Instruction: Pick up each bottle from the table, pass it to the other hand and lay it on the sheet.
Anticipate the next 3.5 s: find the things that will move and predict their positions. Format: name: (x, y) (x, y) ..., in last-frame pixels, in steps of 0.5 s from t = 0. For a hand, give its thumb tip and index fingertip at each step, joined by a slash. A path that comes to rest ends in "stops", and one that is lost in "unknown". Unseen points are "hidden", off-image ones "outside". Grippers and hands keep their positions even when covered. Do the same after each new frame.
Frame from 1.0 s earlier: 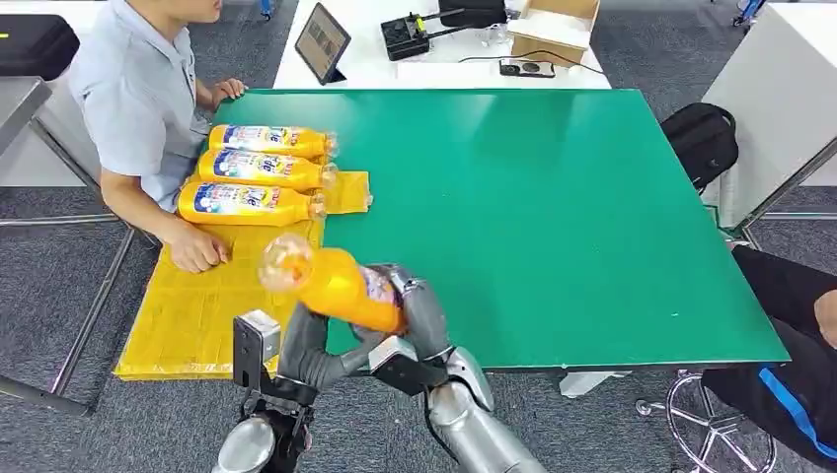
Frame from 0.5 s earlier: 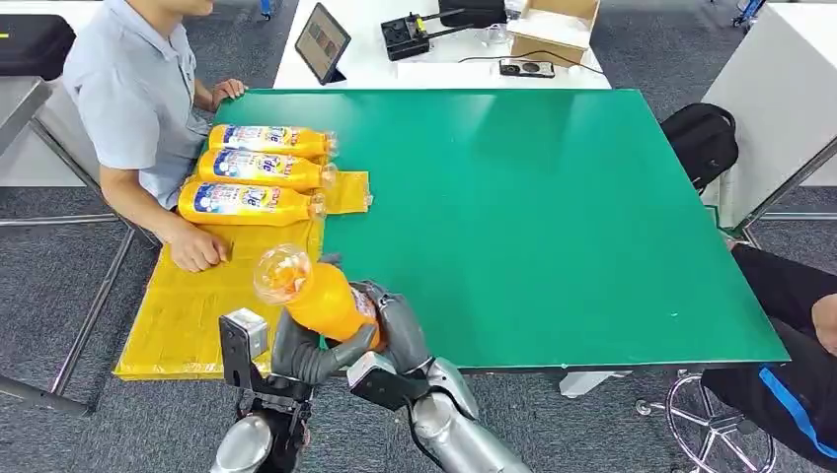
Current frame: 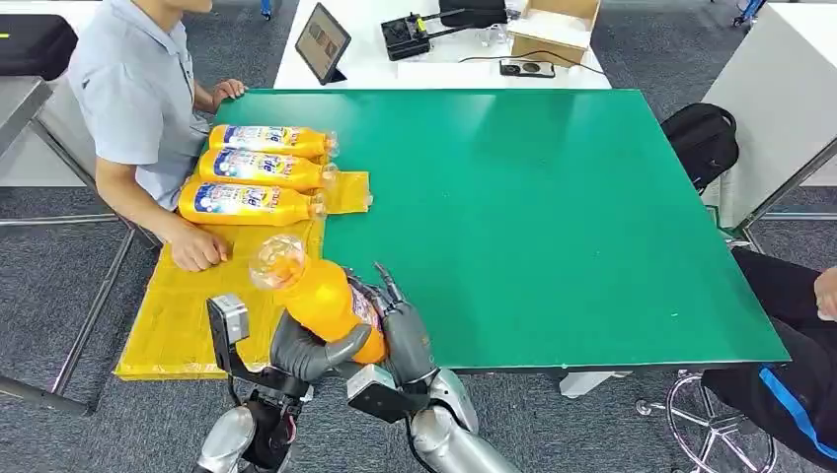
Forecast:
orange detergent bottle: (322, 301) (298, 258) (277, 227) (271, 243) (268, 254) (280, 267) stops
left robot hand: (368, 329)/(327, 270) (334, 284)/(286, 234) (304, 250)/(260, 206) (291, 258)/(287, 214) (291, 275)/(287, 226) (295, 299)/(301, 232) (298, 304)/(283, 237) (302, 309)/(265, 242)
right robot hand: (333, 365)/(348, 272) (351, 366)/(368, 254) (368, 368)/(386, 239) (370, 371)/(385, 235) (326, 372)/(367, 243) (337, 363)/(376, 241) (418, 340)/(428, 240) (500, 317)/(479, 238)
human hand (grey-shirted person's right hand) on the left: (230, 248)/(224, 259) (227, 144)/(235, 164) (228, 66)/(245, 91) (239, 82)/(250, 101) (239, 82)/(250, 101) (240, 82)/(250, 100) (242, 79)/(252, 97) (244, 77)/(253, 94)
human hand on the right: (821, 282)/(820, 312) (819, 313)/(805, 332) (802, 334)/(779, 344) (740, 321)/(723, 329) (740, 322)/(716, 333) (765, 316)/(727, 329) outside outside

